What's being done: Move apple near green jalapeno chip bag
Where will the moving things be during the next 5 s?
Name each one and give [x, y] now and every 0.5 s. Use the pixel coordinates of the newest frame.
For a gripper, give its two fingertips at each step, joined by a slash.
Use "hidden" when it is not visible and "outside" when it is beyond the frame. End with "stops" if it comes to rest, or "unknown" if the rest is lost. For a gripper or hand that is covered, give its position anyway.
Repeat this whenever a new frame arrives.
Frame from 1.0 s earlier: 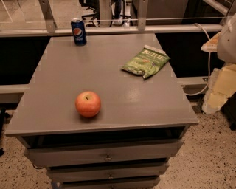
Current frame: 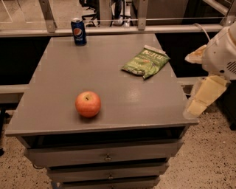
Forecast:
red apple: [88, 104] [88, 104] [88, 104] [88, 104] [88, 104] [88, 105] [88, 105] [103, 97] [123, 89] [126, 86] [141, 77]
robot gripper: [187, 116]/[186, 59] [167, 118]/[168, 63] [152, 119]/[155, 65] [117, 127]/[121, 73] [98, 126]/[103, 79] [87, 119]/[92, 84] [75, 113]/[82, 89] [90, 103]/[96, 82] [110, 94]/[117, 73] [114, 91]/[120, 71] [129, 81]/[135, 62]

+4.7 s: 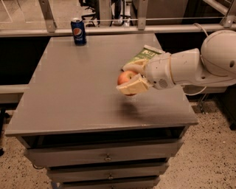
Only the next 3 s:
red apple: [129, 83] [146, 74] [157, 70] [161, 70] [162, 71] [162, 72] [160, 73]
robot gripper: [118, 88]/[123, 68] [135, 77]/[141, 59] [147, 73]/[152, 56] [151, 72]/[156, 58] [152, 72]/[158, 58] [152, 74]/[159, 57] [151, 80]/[161, 54]

